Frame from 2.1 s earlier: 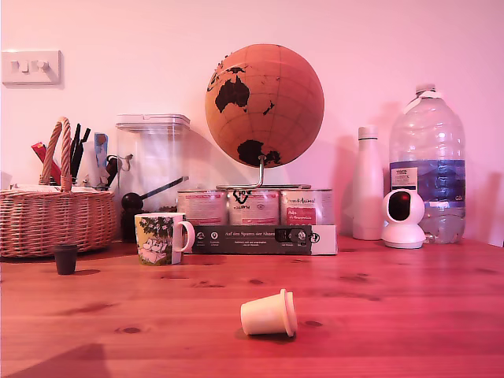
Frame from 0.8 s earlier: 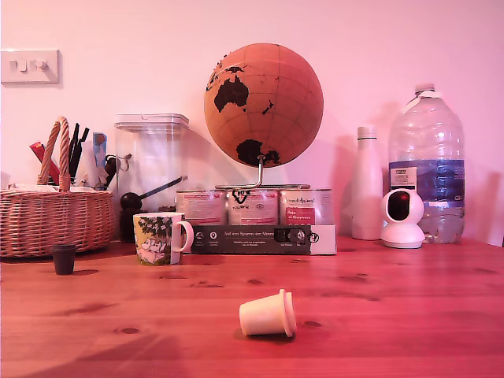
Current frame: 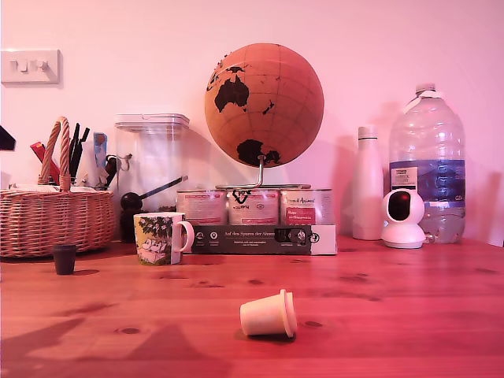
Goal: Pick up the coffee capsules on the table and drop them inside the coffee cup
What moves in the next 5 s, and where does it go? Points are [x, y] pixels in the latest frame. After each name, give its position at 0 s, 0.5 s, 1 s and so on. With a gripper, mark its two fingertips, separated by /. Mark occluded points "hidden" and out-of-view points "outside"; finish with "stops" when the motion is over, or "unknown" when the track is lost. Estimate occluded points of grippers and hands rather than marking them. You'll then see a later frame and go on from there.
gripper: outside/[2, 138] outside/[23, 163] outside/[14, 179] outside/[21, 213] outside/[28, 243] outside/[50, 252] [16, 264]/[67, 259] [36, 269]/[83, 264] [54, 269]/[93, 265] [70, 269]/[84, 267] [71, 274]/[82, 272]

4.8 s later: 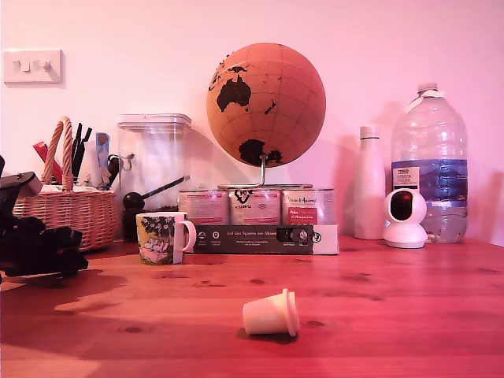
black coffee capsule: [68, 259] [67, 237] [66, 215] [91, 193] [103, 171] [102, 150] [117, 140] [138, 155] [150, 165] [150, 192] [150, 199]
gripper: [75, 271]/[86, 269] [64, 259]/[76, 257] [63, 232]/[76, 230] [91, 209]/[103, 207] [103, 183]/[115, 182] [103, 161]/[115, 159] [125, 159]/[136, 158] [139, 164]/[150, 163] [150, 177]/[160, 176] [151, 203]/[161, 202] [151, 208]/[160, 208]

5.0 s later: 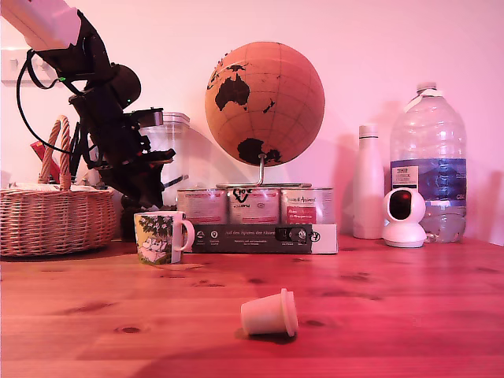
gripper: [151, 208]/[160, 208] [148, 205]/[170, 204] [148, 213]/[167, 211] [149, 170]/[149, 170] [141, 110]/[141, 110] [134, 119]/[134, 119] [144, 130]/[145, 130] [163, 133]/[163, 133] [161, 181]/[161, 181] [127, 195]/[127, 194] [111, 220]/[111, 220]

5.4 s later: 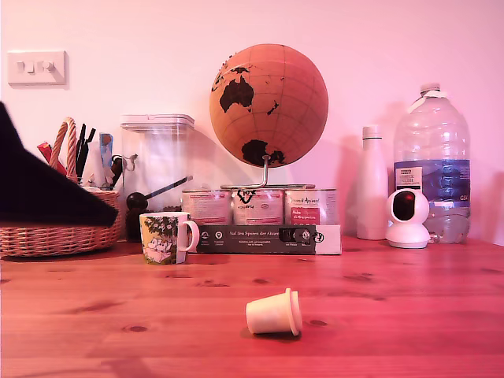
white coffee capsule: [274, 313] [274, 313] [274, 313] [274, 313] [274, 313] [274, 313] [274, 313] [274, 313] [273, 299] [271, 280] [262, 248]
gripper: [107, 216]/[107, 216] [107, 228]/[110, 222] [100, 222]/[121, 206] [102, 200]/[125, 193] [124, 218]/[145, 213] [149, 259]/[168, 263] [198, 264]/[217, 272] [247, 284]/[266, 293] [283, 316]/[303, 325] [287, 332]/[295, 337] [275, 266]/[283, 267]

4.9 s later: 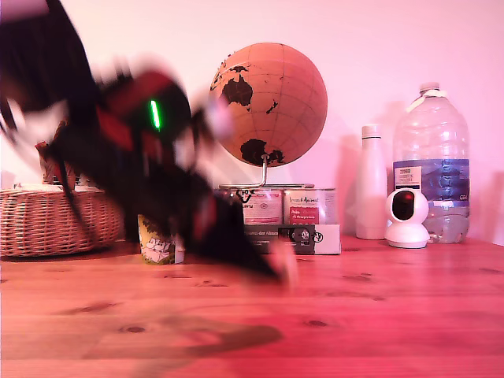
white coffee capsule: [269, 265] [231, 180] [185, 165] [138, 167] [109, 158] [94, 133] [101, 118] [117, 115] [135, 127] [154, 139] [159, 169]
gripper: [277, 304]/[285, 307] [237, 190]/[247, 187] [186, 171]/[199, 167] [137, 179]/[153, 175] [105, 171]/[121, 168] [89, 152]/[106, 149] [91, 116]/[107, 114] [113, 121]/[128, 118] [139, 130]/[152, 127] [154, 148]/[166, 145] [159, 181]/[171, 178]

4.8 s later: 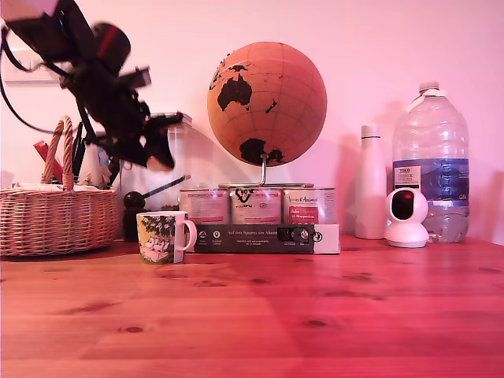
white coffee capsule: [161, 159] [157, 184] [149, 192] [149, 205] hidden hidden hidden hidden hidden hidden hidden
gripper: [159, 166]/[171, 164] [156, 194]/[169, 191] [146, 204]/[159, 202] [141, 205]/[165, 201] [141, 206]/[165, 201] [156, 179]/[157, 179] [162, 114]/[162, 114] [144, 109]/[144, 108] [125, 153]/[126, 153] [85, 195]/[85, 195] [102, 163]/[102, 163]

